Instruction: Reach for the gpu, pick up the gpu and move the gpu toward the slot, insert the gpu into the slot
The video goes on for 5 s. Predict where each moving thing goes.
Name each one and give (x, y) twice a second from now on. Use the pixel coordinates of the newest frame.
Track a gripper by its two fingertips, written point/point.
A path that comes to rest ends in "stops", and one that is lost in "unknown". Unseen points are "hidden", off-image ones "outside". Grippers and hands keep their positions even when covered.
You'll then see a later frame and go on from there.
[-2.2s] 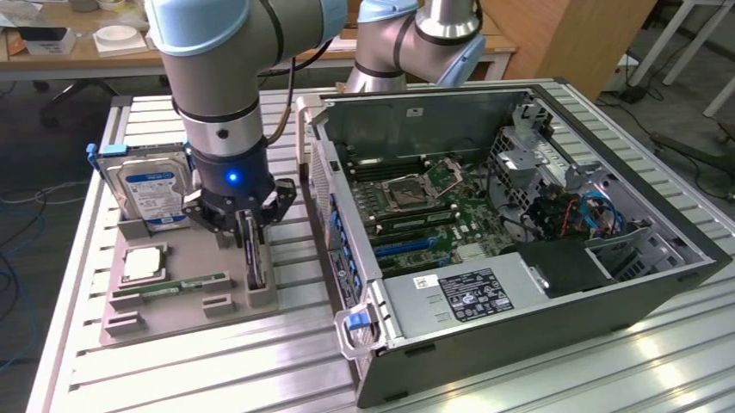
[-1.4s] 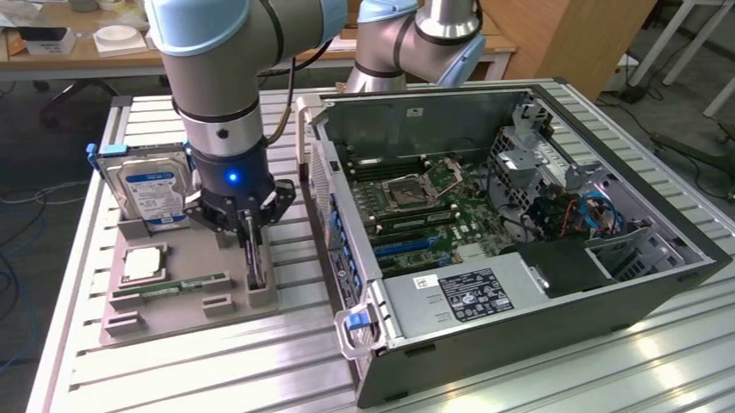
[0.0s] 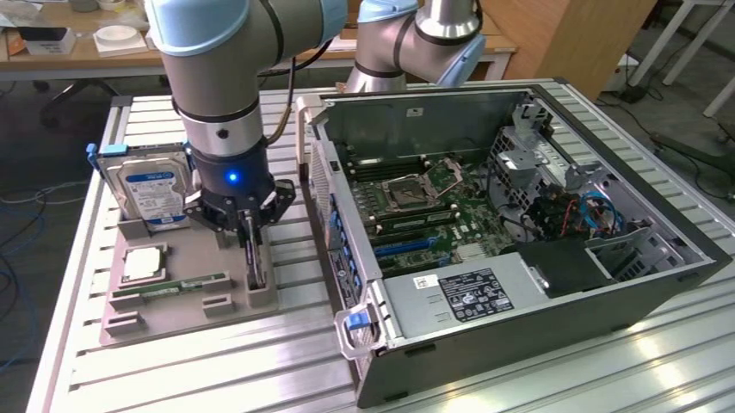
graphics card: (253, 247) (251, 244) (250, 241) (248, 236) (246, 232) (245, 228) (242, 223) (240, 215) (238, 202) (236, 189) (233, 177)
gripper: (258, 241)/(245, 243) (257, 239)/(244, 241) (256, 235)/(243, 237) (254, 230)/(241, 232) (253, 225)/(240, 227) (252, 222)/(239, 224) (250, 218)/(237, 220) (248, 210)/(234, 212) (246, 198)/(232, 200) (243, 185)/(229, 187) (240, 171)/(225, 172)

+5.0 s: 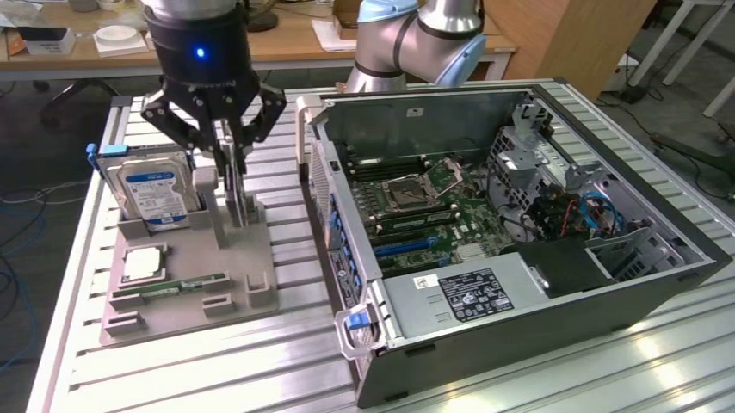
graphics card: (233, 177) (229, 161) (225, 145) (222, 128) (225, 125) (231, 122) (249, 122) (267, 122) (285, 122) (303, 123) (320, 122)
gripper: (240, 171)/(225, 172) (238, 155)/(222, 157) (234, 140)/(218, 142) (232, 128)/(215, 130) (231, 122)/(214, 123) (242, 125)/(224, 127) (250, 129)/(233, 130) (262, 128)/(245, 129) (285, 127)/(269, 128) (306, 126)/(290, 127) (323, 125)/(307, 127)

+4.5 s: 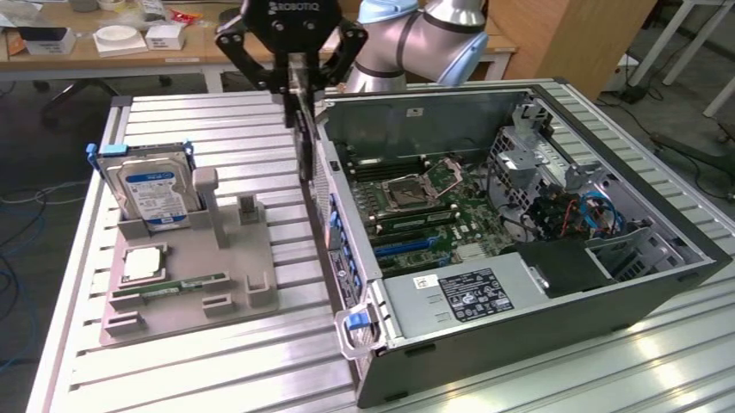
graphics card: (303, 123) (320, 122) (337, 122) (351, 121) (365, 121) (378, 121) (392, 119) (406, 118) (419, 117) (430, 117) (439, 116)
gripper: (306, 126)/(290, 127) (323, 125)/(307, 127) (338, 125)/(323, 126) (350, 124)/(335, 125) (364, 123)/(350, 124) (376, 122)/(362, 123) (388, 120)/(374, 122) (402, 119)/(389, 120) (415, 117)/(401, 119) (427, 117)/(414, 118) (435, 117)/(422, 118)

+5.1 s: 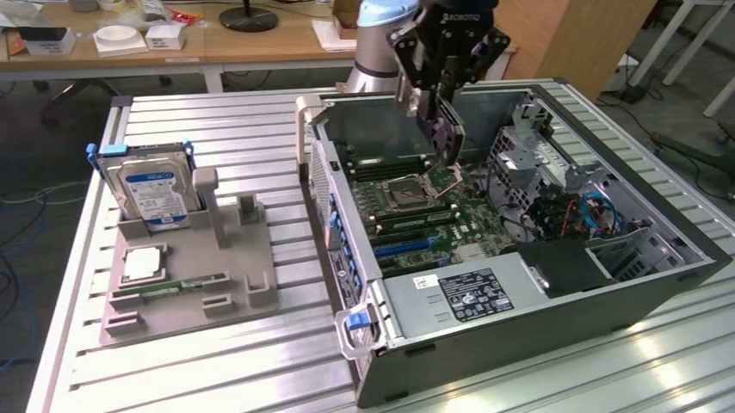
graphics card: (441, 116) (452, 115) (464, 115) (473, 115) (482, 114) (488, 114) stops
gripper: (437, 117)/(425, 118) (451, 116)/(439, 118) (464, 116)/(451, 117) (472, 116)/(460, 117) (483, 116)/(471, 117) (492, 116)/(480, 118) stops

